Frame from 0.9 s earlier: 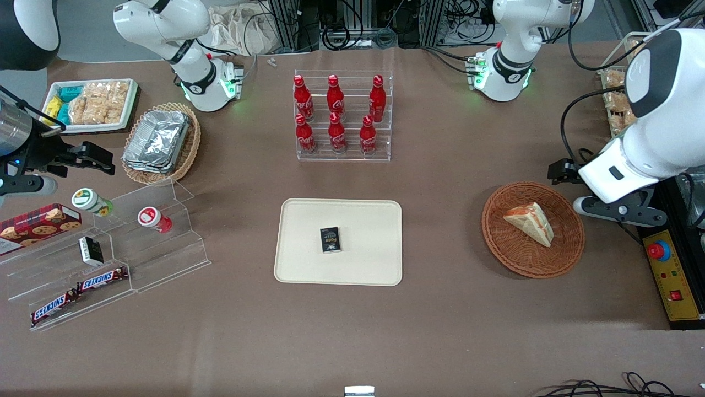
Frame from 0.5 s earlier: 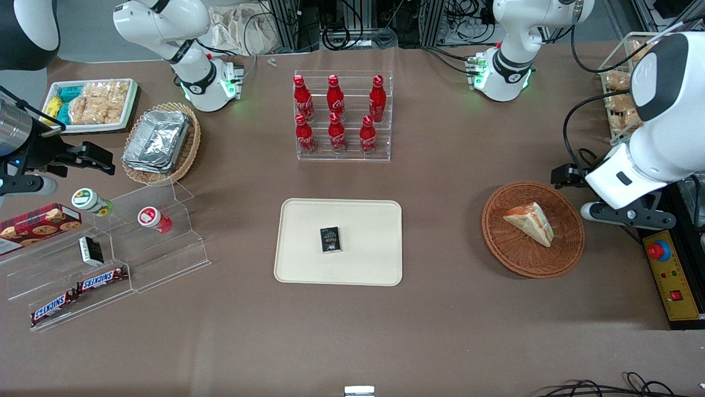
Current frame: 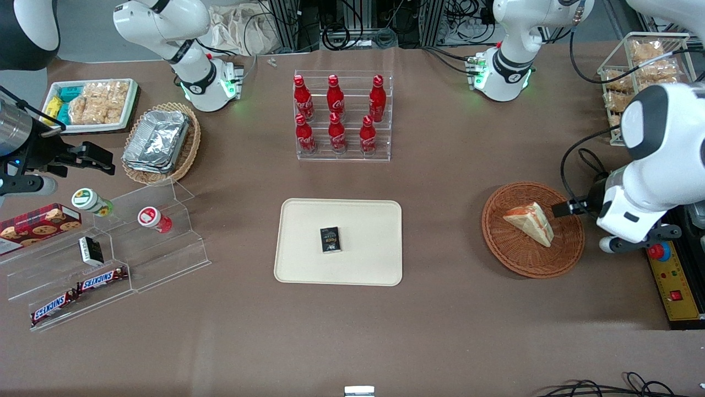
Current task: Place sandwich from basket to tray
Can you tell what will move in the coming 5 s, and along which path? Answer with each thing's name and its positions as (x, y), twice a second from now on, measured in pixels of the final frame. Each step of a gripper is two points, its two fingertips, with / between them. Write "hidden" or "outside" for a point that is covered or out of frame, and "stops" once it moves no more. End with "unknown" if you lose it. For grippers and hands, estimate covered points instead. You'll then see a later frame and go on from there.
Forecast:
triangular sandwich: (531, 223) (531, 223) (531, 223) (530, 225) (505, 222) (466, 216) (436, 211) hidden hidden hidden (381, 249)
gripper: (559, 217)/(596, 207) (540, 236)/(563, 215) (531, 228)/(551, 208) (528, 233)/(539, 218) (543, 232)/(549, 224) (522, 215)/(529, 210) (413, 227)/(420, 225) (385, 241)/(392, 240) (375, 246)/(392, 244) (369, 254)/(400, 251) (431, 243)/(466, 229)

